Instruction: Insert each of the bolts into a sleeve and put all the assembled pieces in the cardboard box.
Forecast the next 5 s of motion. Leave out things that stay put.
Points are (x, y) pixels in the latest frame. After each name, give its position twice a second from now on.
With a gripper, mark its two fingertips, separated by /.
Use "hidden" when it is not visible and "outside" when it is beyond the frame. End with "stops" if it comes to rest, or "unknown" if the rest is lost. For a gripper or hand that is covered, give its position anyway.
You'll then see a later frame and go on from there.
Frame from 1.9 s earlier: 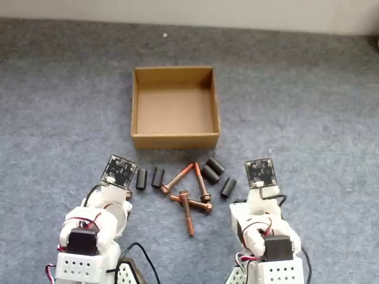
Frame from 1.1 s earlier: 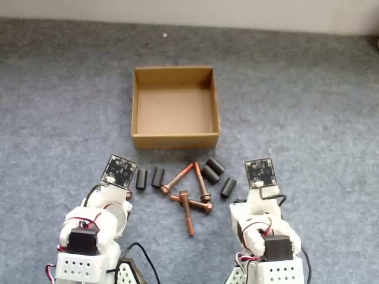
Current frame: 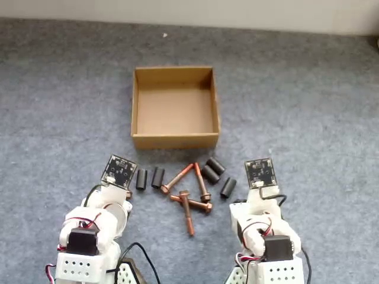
black sleeve: (228, 188) (228, 188) (228, 188) (228, 188) (228, 188) (228, 188) (228, 188) hidden hidden hidden (236, 172)
left gripper: (115, 200)/(120, 201) (115, 200)/(120, 201) (115, 200)/(120, 201) (115, 200)/(120, 201) (111, 197)/(116, 199) (106, 196)/(111, 197) (106, 196)/(111, 197) (106, 196)/(111, 197) (106, 193)/(111, 194) (106, 185)/(111, 186) (105, 177)/(111, 179)
right gripper: (237, 201)/(243, 201) (237, 201)/(243, 201) (237, 201)/(243, 201) (237, 201)/(243, 201) (240, 198)/(246, 197) (239, 185)/(247, 184) (228, 180)/(244, 180) (223, 183)/(240, 185) (222, 183)/(239, 186) (225, 178)/(240, 181) (229, 174)/(242, 176)

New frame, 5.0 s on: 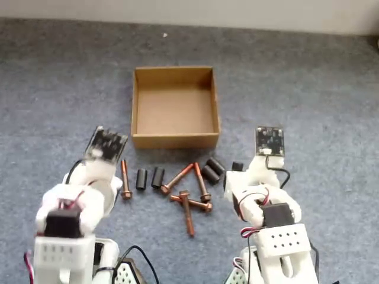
black sleeve: (236, 172) (257, 168) (269, 168) (271, 168) (271, 168) (264, 167) (238, 157) (205, 160) (173, 169) (167, 172) (168, 169)
copper bolt: (187, 212) (187, 212) (187, 212) (180, 209) (178, 208) (171, 170) (147, 140) (142, 143) (141, 142) (154, 148) (161, 151)
left gripper: (105, 177)/(111, 179) (150, 186)/(163, 192) (172, 197)/(189, 206) (177, 201)/(186, 205) (178, 200)/(184, 203) (171, 160)/(179, 163) (142, 135)/(154, 136) (135, 137)/(150, 137) (130, 135)/(147, 134) (142, 141)/(159, 141) (150, 145)/(166, 146)
right gripper: (229, 174)/(242, 176) (249, 170)/(262, 173) (261, 168)/(273, 174) (262, 167)/(275, 174) (262, 167)/(275, 174) (255, 167)/(268, 172) (230, 159)/(245, 160) (196, 163)/(212, 157) (165, 176)/(179, 163) (159, 179)/(170, 163) (161, 177)/(173, 162)

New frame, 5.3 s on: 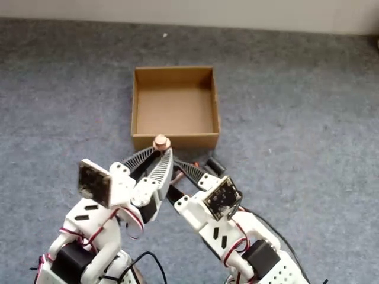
black sleeve: (169, 167) (172, 166) (196, 157) (207, 154) (205, 147) (203, 131) (200, 115) (199, 109) hidden hidden (207, 114)
copper bolt: (165, 153) (172, 166) (196, 156) (207, 152) (205, 146) (203, 130) (200, 115) (199, 109) hidden hidden (207, 115)
left gripper: (155, 147)/(171, 149) (160, 157)/(184, 168) (135, 152)/(151, 159) (105, 154)/(109, 155) (104, 170)/(109, 170) stops
right gripper: (162, 176)/(175, 161) (166, 173)/(181, 159) (188, 158)/(203, 149) (198, 151)/(214, 147) (197, 146)/(213, 141) (195, 132)/(209, 127) (192, 117)/(206, 114) (191, 111)/(207, 107) (193, 125)/(211, 120) (198, 146)/(213, 139) (202, 171)/(216, 163)

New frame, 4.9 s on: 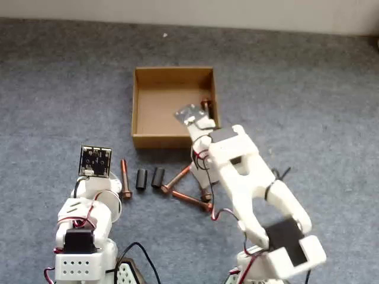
black sleeve: hidden hidden hidden hidden hidden hidden (237, 154) (259, 144) stops
left gripper: (104, 172)/(109, 172) (104, 172)/(109, 172) (104, 172)/(109, 172) (104, 172)/(109, 172) (104, 172)/(109, 172) (103, 171)/(109, 172) (104, 170)/(109, 171) (107, 169)/(113, 171) (113, 170)/(121, 171) (118, 171)/(130, 172) (116, 172)/(127, 171)
right gripper: (202, 170)/(216, 162) (203, 173)/(216, 165) (203, 175)/(216, 166) (205, 176)/(216, 169) (205, 172)/(216, 165) (208, 164)/(221, 160) (228, 154)/(243, 154) (250, 148)/(265, 151) stops

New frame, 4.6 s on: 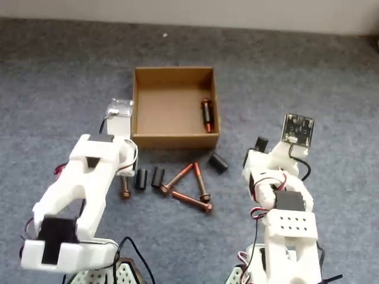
copper bolt: (124, 180) (121, 180) (118, 179) (114, 179) (111, 177) (110, 177) (110, 177) (110, 177) (110, 177) (110, 177) hidden
left gripper: (120, 172)/(131, 172) (115, 172)/(125, 171) (111, 172)/(119, 170) (107, 174)/(112, 170) (102, 179)/(103, 173) (100, 180)/(105, 169) (97, 172)/(120, 167) (100, 167)/(117, 180) (106, 169)/(115, 186) (112, 172)/(118, 185) (114, 169)/(117, 176)

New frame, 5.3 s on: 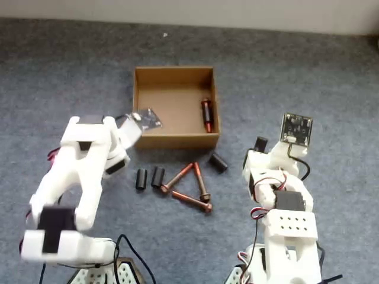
black sleeve: (259, 147) (260, 147) (252, 147) (227, 150) (194, 158) (172, 161) (172, 160) (171, 160) (171, 160) (171, 160) (176, 157)
copper bolt: hidden hidden hidden (135, 134) (155, 128) (161, 131) (159, 134) (158, 137) (160, 140) (164, 144) (171, 150)
left gripper: (110, 163)/(114, 169) (102, 147)/(109, 151) (111, 137)/(121, 138) (128, 126)/(142, 127) (148, 119)/(164, 120) (153, 121)/(169, 122) (149, 124)/(166, 124) (145, 127)/(163, 126) (147, 131)/(165, 130) (152, 135)/(170, 134) (161, 139)/(177, 141)
right gripper: (250, 150)/(265, 153) (251, 150)/(266, 153) (243, 151)/(259, 153) (220, 155)/(234, 153) (186, 165)/(200, 156) (165, 171)/(179, 158) (165, 170)/(178, 157) (164, 169)/(177, 156) (164, 169)/(177, 156) (165, 170)/(177, 156) (169, 167)/(182, 153)

